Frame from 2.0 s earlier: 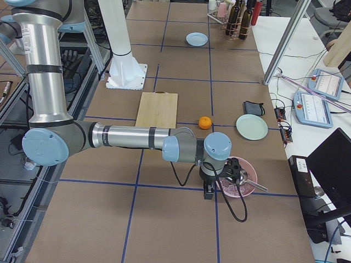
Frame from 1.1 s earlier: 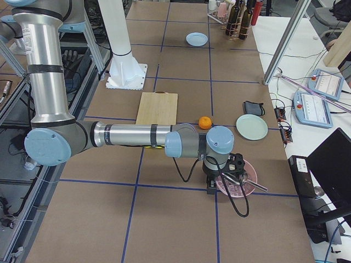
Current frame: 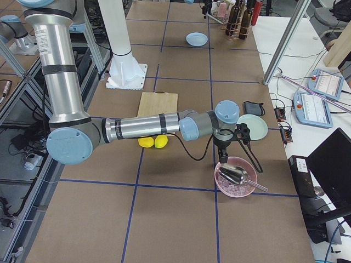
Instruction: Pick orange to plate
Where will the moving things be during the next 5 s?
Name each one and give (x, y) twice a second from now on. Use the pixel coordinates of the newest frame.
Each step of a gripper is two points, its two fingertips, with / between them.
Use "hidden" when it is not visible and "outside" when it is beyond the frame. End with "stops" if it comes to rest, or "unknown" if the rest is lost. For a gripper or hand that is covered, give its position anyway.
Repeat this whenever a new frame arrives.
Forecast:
light blue plate: (197, 39) (197, 39) (197, 39) (197, 39) (197, 39) (197, 39) (197, 38) (196, 35) (198, 33) (204, 37) (201, 60)
robot's left gripper: (209, 13)/(205, 18) (206, 21)/(204, 26) (204, 27)/(202, 31) (202, 30)/(200, 35) (202, 32)/(200, 36) (201, 33)/(200, 36) (201, 35)/(201, 36) (200, 34)/(199, 34) (199, 26)/(199, 26) (205, 30)/(205, 30) (198, 55)/(198, 55)
robot's right gripper: (218, 143)/(221, 160) (221, 134)/(223, 151) (222, 128)/(223, 144) (222, 126)/(223, 142) (222, 126)/(223, 142) (222, 126)/(223, 142) (222, 126)/(223, 142) (222, 126)/(224, 142) (222, 125)/(224, 142) (221, 119)/(221, 134) (214, 108)/(213, 121)

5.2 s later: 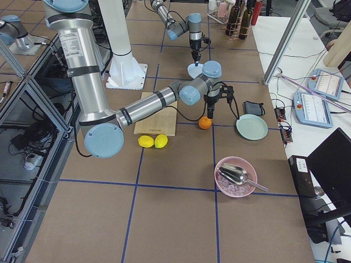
orange: (205, 123) (205, 123) (205, 123) (205, 123) (205, 123) (205, 123) (205, 123) (205, 123) (205, 123) (205, 120) (207, 105)
light blue plate: (200, 71) (200, 77) stops
robot's left gripper: (196, 65)/(196, 65) (196, 69)/(197, 69) (197, 61)/(200, 63) (199, 56)/(204, 57) (200, 55)/(204, 57) (199, 53)/(203, 55) (198, 53)/(203, 55) (198, 53)/(203, 54) (200, 50)/(204, 52) (202, 46)/(206, 48) (208, 34)/(209, 37)
robot's right gripper: (212, 104)/(211, 118) (211, 103)/(210, 116) (208, 104)/(207, 117) (204, 109)/(204, 120) (204, 113)/(204, 124) (206, 113)/(206, 123) (207, 114)/(207, 125) (206, 116)/(207, 126) (206, 118)/(207, 128) (206, 118)/(207, 126) (208, 103)/(208, 112)

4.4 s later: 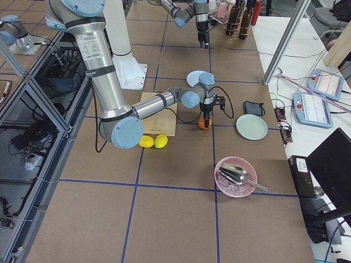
orange: (205, 123) (207, 108) (207, 96) (206, 89) (204, 81) (203, 75) (202, 77) stops
robot's left gripper: (202, 47)/(206, 49) (206, 38)/(209, 40) (211, 22)/(210, 26) (215, 13)/(213, 18) (213, 12)/(211, 18) (215, 6)/(212, 12) (214, 5)/(212, 11) (215, 3)/(212, 10) outside/(210, 3) outside outside
robot's right gripper: (206, 119)/(207, 127) (208, 107)/(208, 115) (209, 89)/(209, 98) (203, 76)/(203, 84) (203, 71)/(203, 79) (204, 72)/(204, 79) (202, 72)/(202, 80) (204, 72)/(204, 81) (212, 76)/(214, 85) (217, 92)/(221, 104) (209, 124)/(214, 139)

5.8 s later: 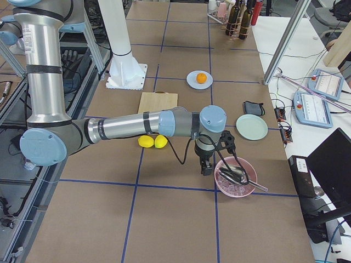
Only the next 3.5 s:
robot's right gripper: (198, 154)/(203, 172) (193, 162)/(195, 181) (189, 170)/(191, 191) (191, 175)/(192, 196) (193, 175)/(193, 195) stops

